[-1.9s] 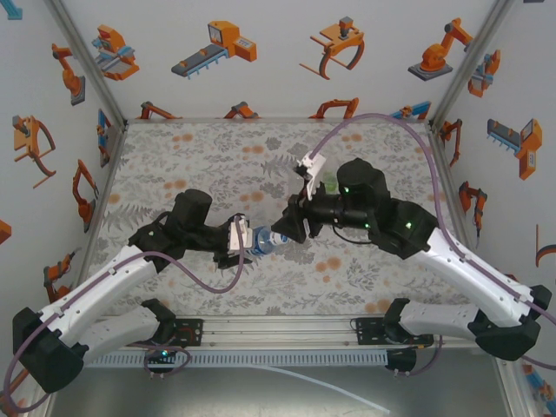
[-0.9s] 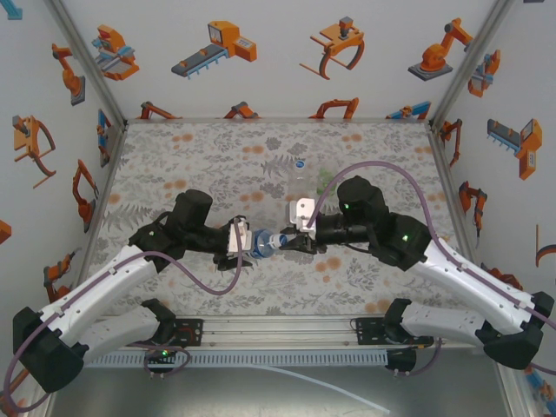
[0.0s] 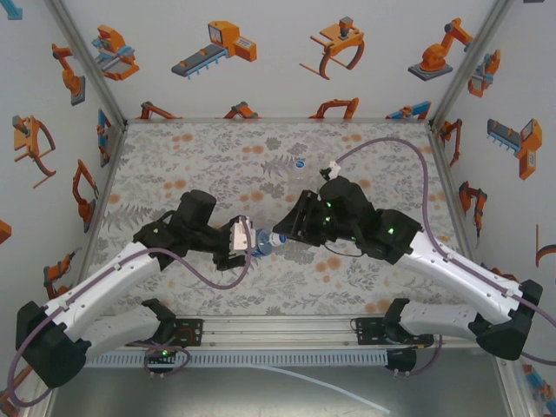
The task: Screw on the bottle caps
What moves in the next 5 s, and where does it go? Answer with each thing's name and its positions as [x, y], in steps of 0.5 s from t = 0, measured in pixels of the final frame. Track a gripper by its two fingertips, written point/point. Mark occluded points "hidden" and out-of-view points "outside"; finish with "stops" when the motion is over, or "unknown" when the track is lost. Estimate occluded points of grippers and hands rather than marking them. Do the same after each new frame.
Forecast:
robot's right gripper: [282, 213]/[293, 218] [273, 217]/[283, 203] [274, 246]/[275, 227] [274, 238]/[275, 227] [284, 221]/[291, 224] [287, 199]/[300, 202] [275, 233]/[279, 214] [275, 250]/[275, 234] [277, 227]/[283, 221] [287, 219]/[293, 224] [278, 220]/[286, 208]

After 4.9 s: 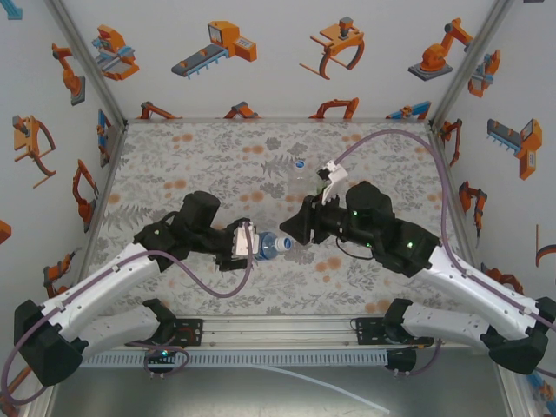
robot's right gripper: [283, 209]/[294, 204] [277, 250]/[278, 229] [278, 242]/[278, 239] [286, 224]/[292, 228] [290, 205]/[301, 205] [279, 247]/[280, 226] [279, 259]/[277, 240] [276, 240]/[279, 230] [289, 221]/[295, 225] [288, 216]/[300, 206] [282, 254]/[283, 231]

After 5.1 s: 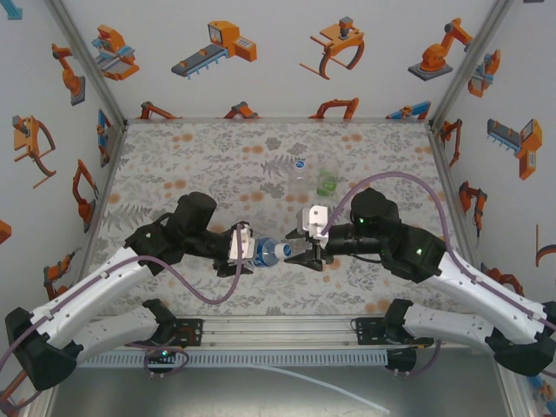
blue-labelled plastic bottle: [262, 252] [261, 253] [259, 248] [260, 244] [267, 226] [273, 200] [276, 181] [275, 176] [273, 176] [270, 176] [268, 176]
white and blue bottle cap: [284, 250] [281, 250] [275, 243] [276, 239] [281, 219] [280, 191] [278, 171] [277, 166] [275, 164] [271, 164] [268, 164]
robot's left gripper: [262, 246]/[259, 269] [262, 248]/[259, 270] [259, 245]/[258, 266] [258, 240]/[258, 262] [253, 223]/[257, 259] [228, 200]/[248, 227] [229, 200]/[250, 225] [230, 200]/[251, 225] [231, 201]/[252, 226] [232, 202]/[252, 227] [227, 197]/[251, 217]
robot's right gripper: [280, 255]/[281, 234] [277, 251]/[278, 239] [275, 227]/[282, 225] [281, 221]/[289, 224] [293, 208]/[303, 209] [280, 180]/[290, 179] [274, 154]/[283, 153] [271, 153]/[280, 152] [270, 151]/[280, 150] [269, 143]/[282, 142] [308, 140]/[337, 139]

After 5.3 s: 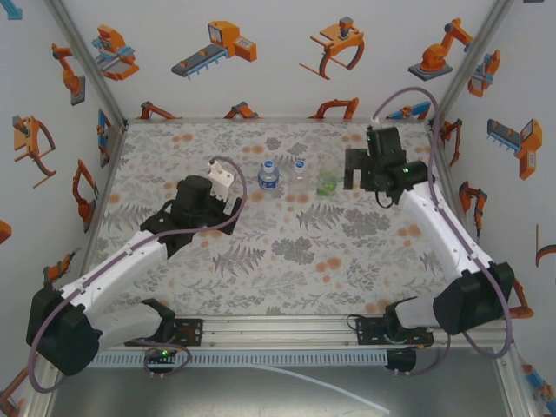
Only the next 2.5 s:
robot's left gripper: [211, 189]/[240, 204] [171, 204]/[201, 208] [160, 200]/[190, 199] stops
robot's right gripper: [351, 166]/[385, 168] [379, 204]/[410, 209] [378, 198]/[408, 202] [374, 198]/[402, 202] stops

